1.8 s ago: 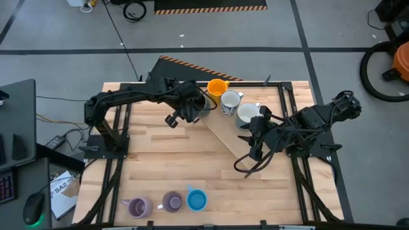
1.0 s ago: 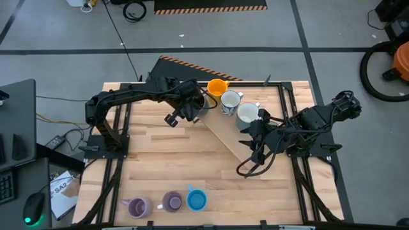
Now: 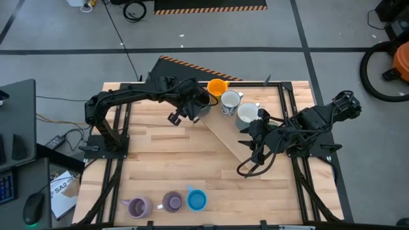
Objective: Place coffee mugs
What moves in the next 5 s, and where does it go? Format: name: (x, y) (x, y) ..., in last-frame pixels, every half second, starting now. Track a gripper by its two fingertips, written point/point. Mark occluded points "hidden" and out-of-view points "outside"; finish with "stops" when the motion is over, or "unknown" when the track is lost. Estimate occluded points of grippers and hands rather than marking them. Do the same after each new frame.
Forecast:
robot's left gripper: (196, 108)/(193, 112) (198, 107)/(196, 112) (200, 106)/(198, 111) (201, 107)/(198, 111) (204, 105)/(201, 113) (206, 105)/(203, 112) (208, 103)/(205, 110) (209, 105)/(206, 112) (210, 105)/(207, 112) (195, 149)/(192, 157) (183, 185)/(179, 193)

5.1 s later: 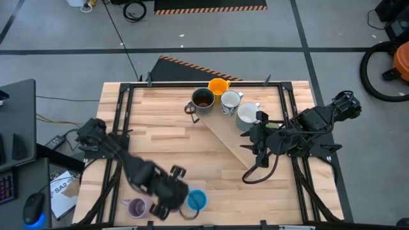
purple mug with white handle: (172, 202) (172, 202) (172, 202) (172, 201) (174, 195) (179, 174) (207, 142) (210, 136) (212, 129) (214, 123) (213, 121)
robot's left gripper: (180, 191)/(176, 200) (175, 205)/(171, 213) (170, 207)/(165, 214) (172, 206)/(167, 211) (171, 203)/(170, 205) (173, 181)/(172, 182) (201, 153)/(201, 155) (210, 140)/(209, 142) (211, 133)/(211, 134) (209, 129)/(209, 131) (211, 128)/(210, 131)
robot's right gripper: (240, 146)/(241, 136) (240, 146)/(240, 137) (240, 147)/(240, 137) (239, 149)/(239, 139) (239, 150)/(239, 140) (241, 150)/(241, 140) (246, 150)/(247, 141) (253, 146)/(254, 137) stops

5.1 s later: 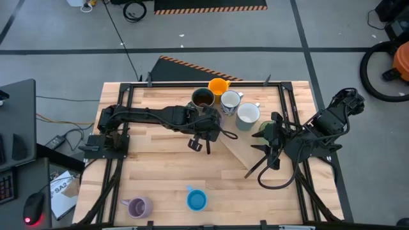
lavender ribbed mug: (139, 207) (139, 207) (139, 207) (139, 207) (139, 207) (139, 207) (139, 207) hidden hidden hidden (143, 192)
robot's left gripper: (212, 128)/(211, 130) (216, 126)/(214, 131) (219, 123)/(217, 128) (220, 120)/(218, 126) (220, 143)/(216, 147) (202, 192)/(197, 199) (174, 201)/(175, 209) (145, 217)/(151, 221) (141, 209)/(148, 212) (142, 206)/(147, 209) (153, 198)/(153, 200)

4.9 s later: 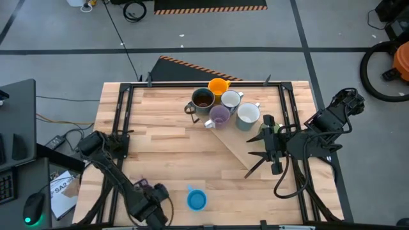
lavender ribbed mug: (143, 192) hidden hidden hidden hidden hidden (201, 161) hidden (201, 161) stops
robot's left gripper: (150, 201)/(150, 202) (171, 180)/(171, 181) (192, 162)/(192, 163) (196, 158)/(196, 160) (200, 163)/(200, 165) (202, 161)/(205, 168) (199, 159)/(198, 167) (192, 150)/(189, 157) (193, 145)/(190, 152) (195, 144)/(192, 151) (192, 154)/(190, 158)

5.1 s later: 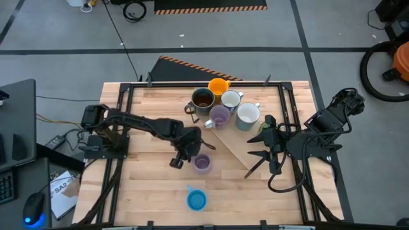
lavender ribbed mug: (202, 164) (205, 162) (208, 160) (209, 159) (211, 158) (214, 158) (220, 157) (226, 152) (231, 144) (233, 140) (234, 139)
robot's left gripper: (192, 157)/(190, 160) (197, 158)/(196, 161) (198, 157)/(198, 159) (202, 155)/(202, 158) (205, 154)/(204, 157) (206, 155)/(206, 158) (210, 152)/(210, 155) (221, 142)/(220, 146) (228, 136)/(229, 139) (233, 135)/(234, 138) (234, 133)/(234, 136)

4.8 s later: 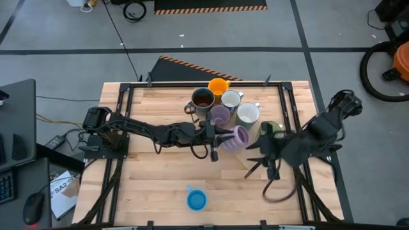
robot's left gripper: (234, 133)/(234, 136) (234, 134)/(234, 137) (234, 134)/(234, 137) (234, 134)/(234, 137) (232, 137)/(233, 140) (231, 142)/(231, 146) (228, 142)/(228, 150) stops
robot's right gripper: (247, 160)/(246, 150) (248, 152)/(247, 142) (247, 148)/(246, 139) (243, 147)/(243, 143) (244, 149)/(243, 146) (244, 150)/(244, 146) (245, 150)/(244, 147) (247, 151)/(246, 148) (247, 150)/(246, 146) (246, 149)/(245, 142) (247, 145)/(245, 138)

